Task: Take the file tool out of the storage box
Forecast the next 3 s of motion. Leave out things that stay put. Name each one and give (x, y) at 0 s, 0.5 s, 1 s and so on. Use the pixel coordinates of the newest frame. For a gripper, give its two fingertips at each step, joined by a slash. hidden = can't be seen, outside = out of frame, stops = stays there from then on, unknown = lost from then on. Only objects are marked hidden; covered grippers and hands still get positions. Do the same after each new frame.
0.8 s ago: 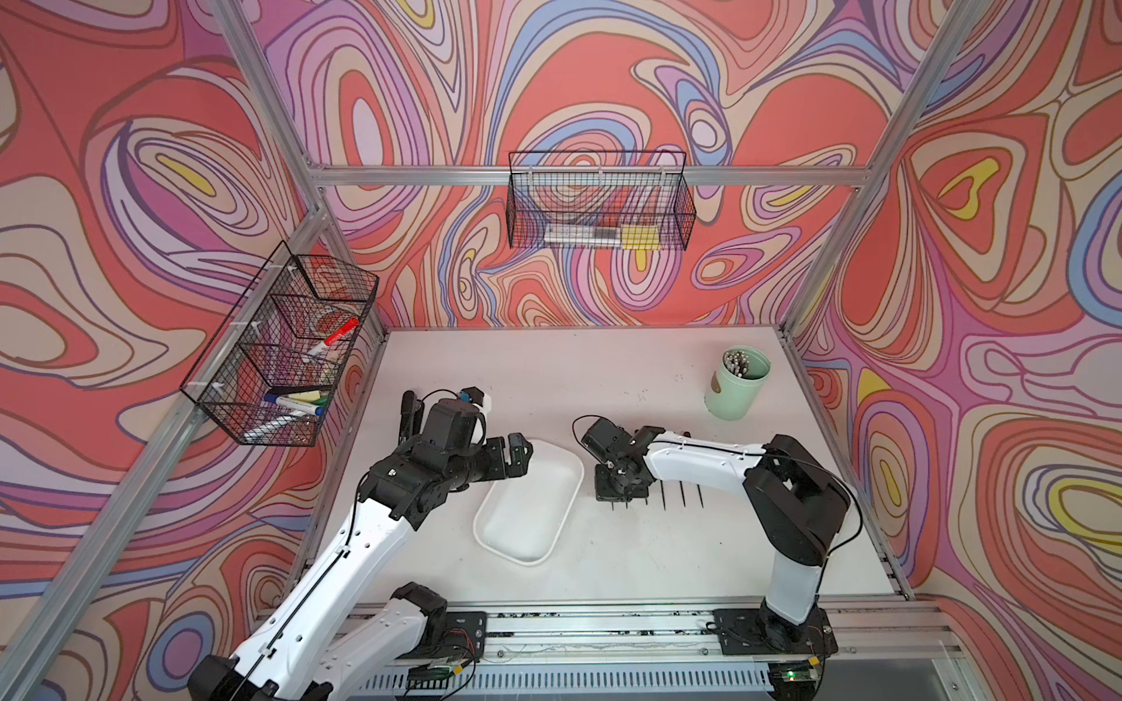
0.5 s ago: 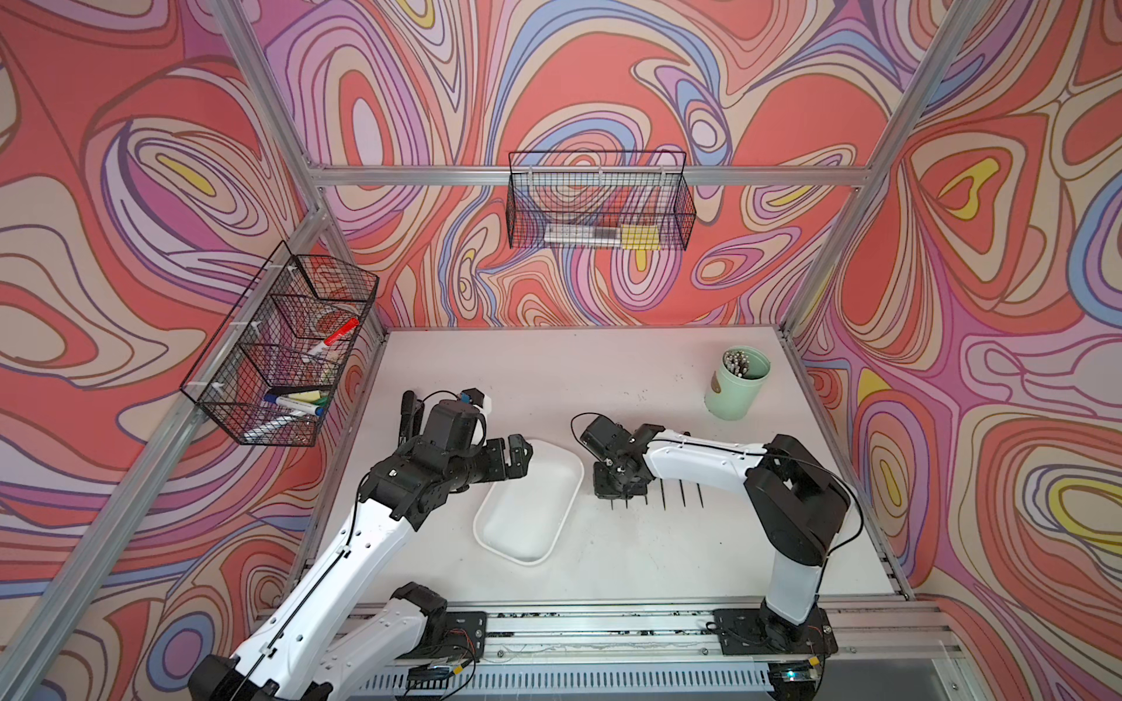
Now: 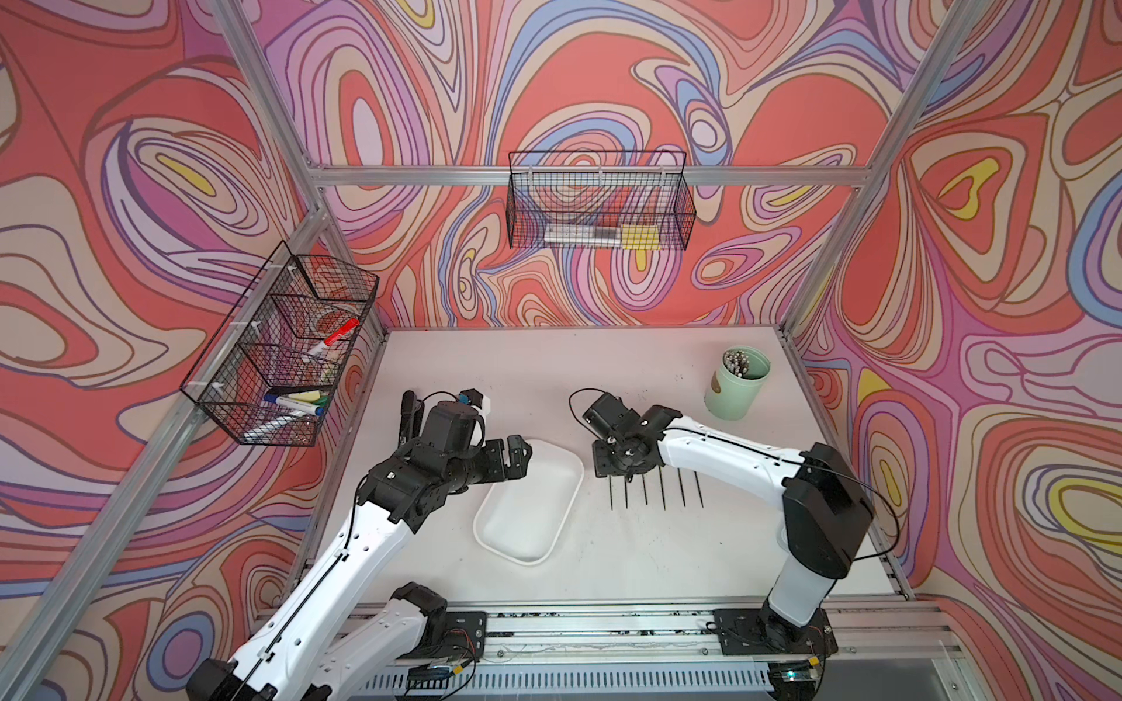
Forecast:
robot's left gripper: (486, 456)/(530, 451) (477, 452)/(523, 446) (478, 437)/(524, 432) (453, 431)/(498, 428) (431, 429)/(476, 425) (436, 434)/(478, 435) (431, 420)/(474, 420)
robot's right gripper: (599, 464)/(625, 462) (648, 420)/(691, 418) (684, 425)/(728, 423) (706, 412)/(749, 415) stops

